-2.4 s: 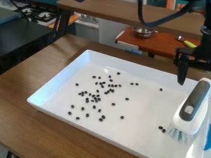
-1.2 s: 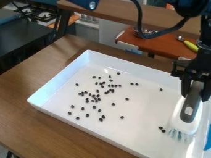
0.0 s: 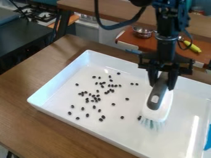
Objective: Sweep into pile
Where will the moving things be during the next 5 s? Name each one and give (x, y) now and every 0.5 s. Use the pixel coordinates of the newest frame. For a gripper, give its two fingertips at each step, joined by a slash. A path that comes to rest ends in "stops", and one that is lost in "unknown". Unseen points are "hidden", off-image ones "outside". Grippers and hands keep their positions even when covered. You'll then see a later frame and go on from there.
white scrub brush with gray handle: (158, 102) (146, 98) (127, 91) (106, 85) (87, 82) (81, 81) (107, 83) (132, 89) (158, 96) (154, 90) (151, 86)
black beans: (101, 96) (100, 95) (98, 95) (91, 94) (81, 92) (74, 91) stops
black robot gripper: (153, 86)/(170, 90) (141, 83)/(157, 86) (121, 76)/(136, 79) (100, 71)/(114, 74) (80, 67)/(93, 71) (73, 65)/(87, 68) (99, 65)/(114, 68) (125, 72)/(142, 75) (152, 78)/(169, 82) (148, 73)/(165, 77) (145, 70)/(161, 74)

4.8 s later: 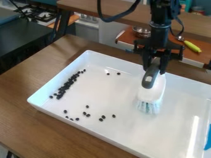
white scrub brush with gray handle: (152, 87) (148, 84) (136, 80) (123, 75) (111, 71) (97, 69) (88, 73) (82, 77) (105, 75) (131, 77) (139, 99)
black robot gripper: (146, 71)/(162, 74) (142, 68)/(157, 72) (129, 64)/(144, 67) (116, 60)/(130, 62) (104, 56)/(117, 58) (88, 57)/(101, 56) (76, 62)/(90, 59) (66, 67)/(80, 66) (86, 64)/(103, 62) (112, 63)/(130, 62) (124, 82)/(142, 86)

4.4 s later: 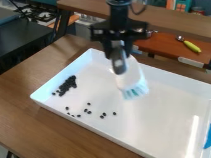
white scrub brush with gray handle: (129, 73) (137, 95) (137, 108) (123, 108) (110, 107) (94, 103) (88, 99) (72, 94) (67, 90) (93, 93) (126, 99)
black beans: (72, 91) (72, 91) (72, 91) (72, 91) (72, 91) (71, 91) (70, 91) (67, 90) (65, 90) stops
black robot gripper: (109, 59)/(127, 57) (122, 78)/(140, 81) (123, 90)/(140, 96) (107, 91)/(122, 97) (90, 91)/(105, 98) (75, 86)/(90, 92) (72, 81)/(86, 88) (57, 74)/(71, 83) (52, 69)/(65, 79) (79, 72)/(93, 83) (116, 77)/(132, 90)

